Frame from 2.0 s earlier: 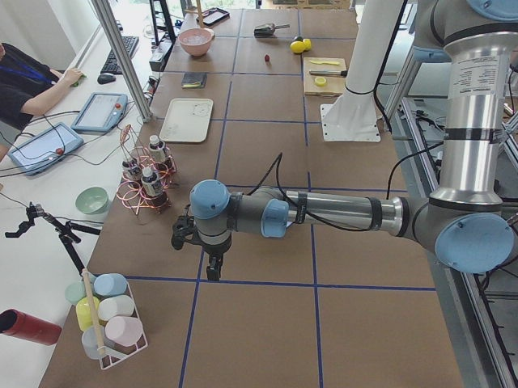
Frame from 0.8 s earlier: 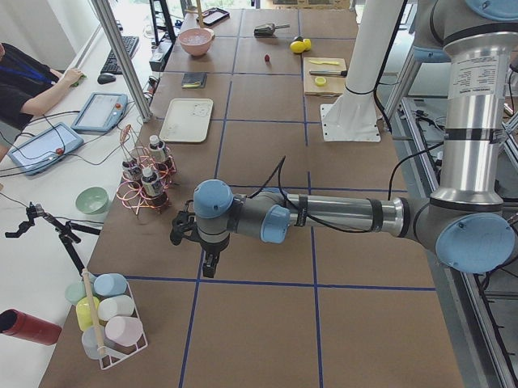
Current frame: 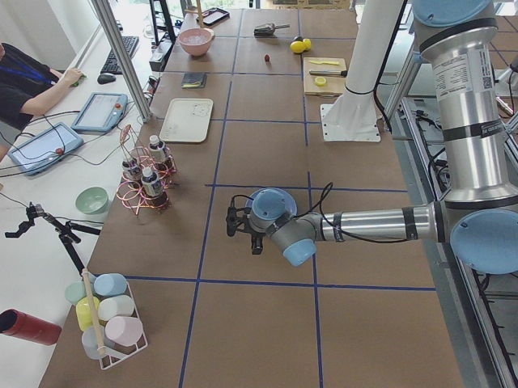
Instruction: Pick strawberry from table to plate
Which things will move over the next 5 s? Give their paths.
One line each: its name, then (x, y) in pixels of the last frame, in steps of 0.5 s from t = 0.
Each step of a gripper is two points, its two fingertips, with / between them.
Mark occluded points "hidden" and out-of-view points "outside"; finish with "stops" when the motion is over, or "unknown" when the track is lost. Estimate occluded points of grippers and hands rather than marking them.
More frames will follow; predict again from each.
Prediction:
blue plate: (271, 209) (271, 209) (271, 209) (271, 209) (271, 209) (271, 209) (271, 209) (271, 205) (270, 188) (264, 167) (255, 142)
robot's left gripper: (254, 248)/(254, 223) (262, 242)/(261, 219) (266, 241)/(265, 220) (266, 240)/(265, 227) (266, 237)/(265, 228) (266, 237)/(266, 228) (267, 235)/(266, 229) (267, 232)/(267, 229) (272, 215)/(272, 213) (257, 188)/(257, 187) (249, 156)/(249, 155)

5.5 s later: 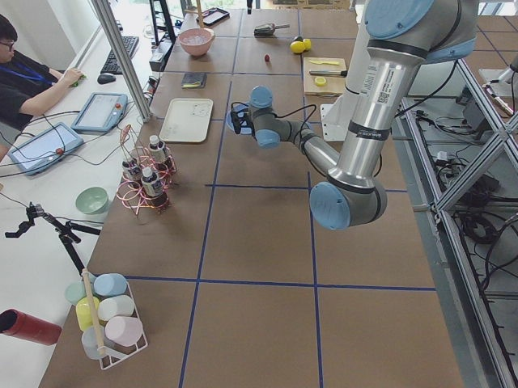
blue plate: (247, 120) (260, 118) (263, 118) stops
robot's left gripper: (254, 136)/(254, 135) (267, 134)/(267, 133) (270, 132)/(270, 131) (269, 132)/(266, 122) (260, 131)/(257, 114) (249, 129)/(246, 112) (247, 129)/(244, 112) (247, 129)/(244, 113) (247, 129)/(244, 113) (247, 129)/(244, 113) (243, 129)/(239, 113)
robot's right gripper: (250, 14)/(251, 9) (249, 18)/(250, 13) (249, 19)/(250, 14) (250, 23)/(251, 18) (251, 37)/(252, 32) (258, 53)/(259, 46) (264, 57)/(264, 50) (266, 60)/(266, 53) stops

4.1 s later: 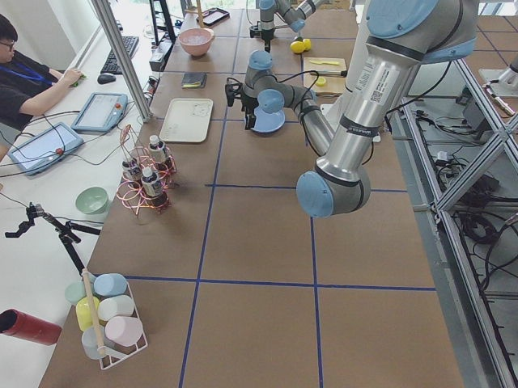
red strawberry: hidden hidden (265, 51) (263, 67) (261, 88) (259, 108) (261, 113) (263, 118) stops
robot's left gripper: (247, 129)/(244, 113) (247, 129)/(244, 113) (240, 129)/(237, 113) (223, 142)/(224, 125) (206, 178)/(213, 161) (193, 222)/(205, 203) (192, 233)/(204, 213) (191, 234)/(204, 214) (191, 234)/(204, 214) (191, 238)/(203, 218) (203, 266)/(215, 240)
robot's right gripper: (268, 61)/(268, 55) (268, 61)/(267, 58) (265, 57)/(265, 55) (255, 61)/(255, 59) (256, 86)/(256, 84) (258, 112)/(258, 108) (263, 119)/(263, 116) (264, 121)/(264, 117) (264, 121)/(264, 111) (260, 92)/(261, 82) (246, 53)/(245, 44)

